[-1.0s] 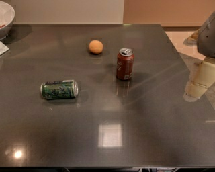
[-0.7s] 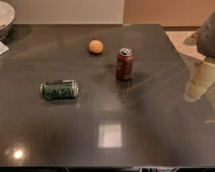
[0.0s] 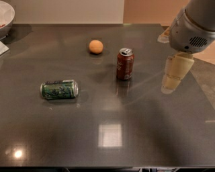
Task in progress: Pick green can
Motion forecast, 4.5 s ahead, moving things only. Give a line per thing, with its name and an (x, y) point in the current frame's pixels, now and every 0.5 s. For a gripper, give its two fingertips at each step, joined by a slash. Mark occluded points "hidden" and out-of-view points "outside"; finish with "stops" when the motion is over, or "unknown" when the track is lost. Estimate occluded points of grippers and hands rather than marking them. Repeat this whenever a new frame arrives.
green soda can: (59, 90) (59, 90) (59, 90) (59, 90) (59, 90) (59, 90) (59, 90) (60, 88) (61, 83) (62, 77)
robot gripper: (166, 91)/(160, 40) (140, 85)/(132, 38) (117, 80)/(106, 34) (96, 85)/(85, 40) (78, 96)/(67, 51) (66, 102)/(58, 59) (54, 109)/(50, 67) (57, 104)/(53, 73) (59, 95)/(57, 78) (61, 88)/(59, 71)

